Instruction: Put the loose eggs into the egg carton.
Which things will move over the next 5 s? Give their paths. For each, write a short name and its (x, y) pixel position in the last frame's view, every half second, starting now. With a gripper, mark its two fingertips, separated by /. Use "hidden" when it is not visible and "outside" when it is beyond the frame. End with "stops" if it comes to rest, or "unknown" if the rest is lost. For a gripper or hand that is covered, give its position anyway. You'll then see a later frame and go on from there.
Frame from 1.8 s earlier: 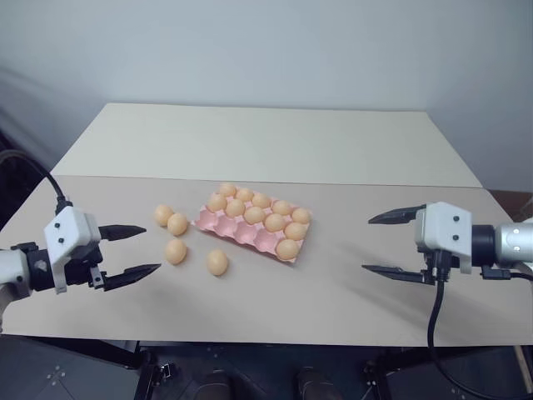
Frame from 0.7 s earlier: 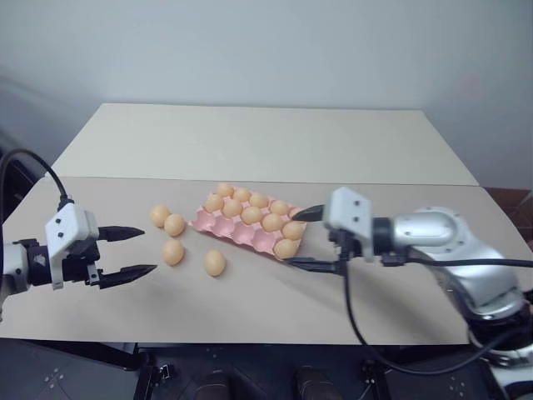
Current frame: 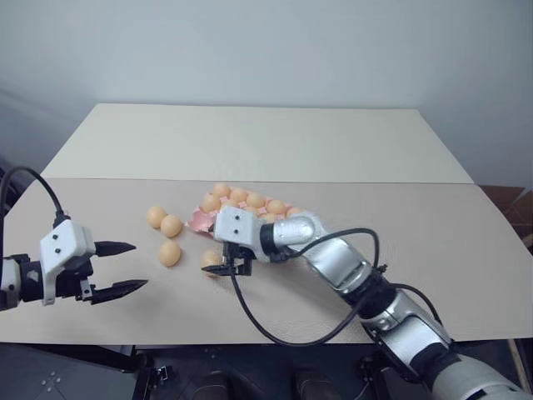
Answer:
brown egg: (212, 263) (211, 264) (211, 266) (242, 247) (259, 228) (258, 233) (260, 239) stops
left gripper: (137, 248)/(148, 281) (138, 248)/(151, 281) (138, 247)/(151, 280) (138, 244)/(151, 278) (141, 242)/(154, 276) (143, 241)/(156, 274) (127, 243)/(142, 275) (122, 246)/(139, 274) (148, 243)/(163, 268) (165, 240)/(179, 262) (177, 238)/(191, 257)
right gripper: (208, 229)/(201, 269) (209, 236)/(201, 278) (210, 247)/(202, 281) (240, 233)/(233, 258) (255, 214)/(250, 240) (256, 211)/(250, 244) (280, 216)/(273, 257) (301, 227)/(293, 269) (303, 227)/(293, 269) (305, 227)/(295, 268) (308, 227)/(297, 267)

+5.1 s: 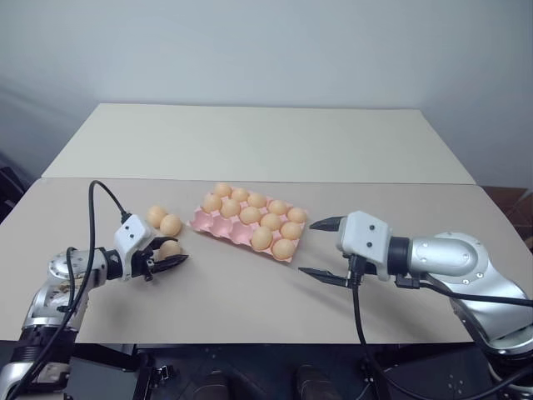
brown egg: (169, 252) (201, 240) (233, 227) (244, 227) stops
brown egg: (157, 217) (160, 216) (163, 215) (166, 213) hidden (166, 214) (167, 214) (165, 215) (157, 213) (149, 210) (140, 207)
left gripper: (178, 240)/(188, 256) (211, 227)/(219, 246) (244, 215)/(250, 236) (253, 211)/(260, 235) (245, 196)/(253, 226) (173, 217)/(186, 250) (128, 207)/(154, 233) (139, 195)/(167, 209) (143, 193)/(166, 204) (143, 194)/(161, 202) (142, 195)/(155, 201)

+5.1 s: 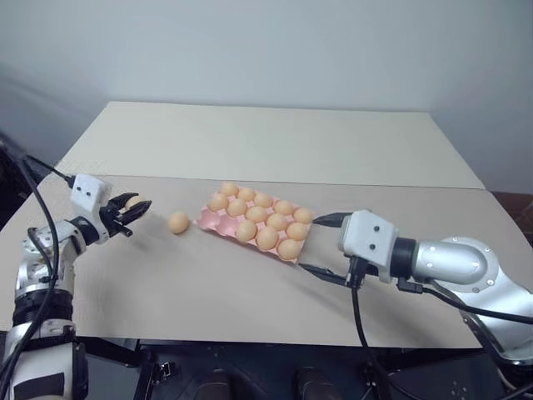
brown egg: (137, 206) (143, 202) (191, 206) (218, 211) (224, 223) (223, 223) (224, 223) (224, 223) (227, 223) stops
brown egg: (177, 223) (177, 223) (179, 223) hidden hidden (173, 224) (175, 224) (175, 224) (179, 223) (174, 221) (171, 197)
left gripper: (139, 194)/(152, 201) (145, 187)/(155, 194) (196, 191)/(202, 200) (225, 197)/(231, 208) (223, 191)/(233, 211) (179, 192)/(192, 212) (156, 201)/(171, 219) (162, 201)/(177, 219) (175, 206)/(192, 227) (183, 208)/(192, 220) (183, 183)/(192, 194)

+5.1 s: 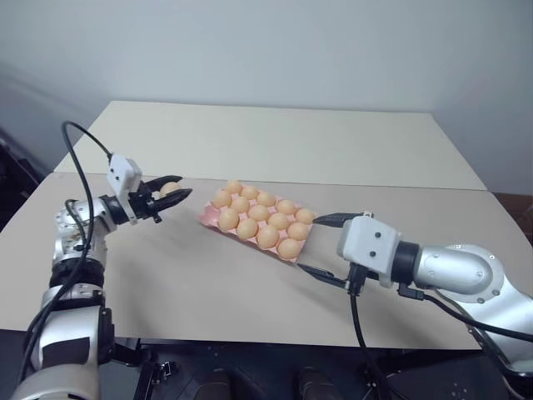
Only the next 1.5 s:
brown egg: (171, 193) (199, 202) (206, 214) (205, 215)
left gripper: (182, 177)/(192, 189) (209, 185)/(218, 198) (201, 189)/(212, 209) (170, 199)/(181, 223)
right gripper: (311, 221)/(297, 263) (310, 222)/(295, 266) (313, 224)/(298, 267) (323, 226)/(309, 269)

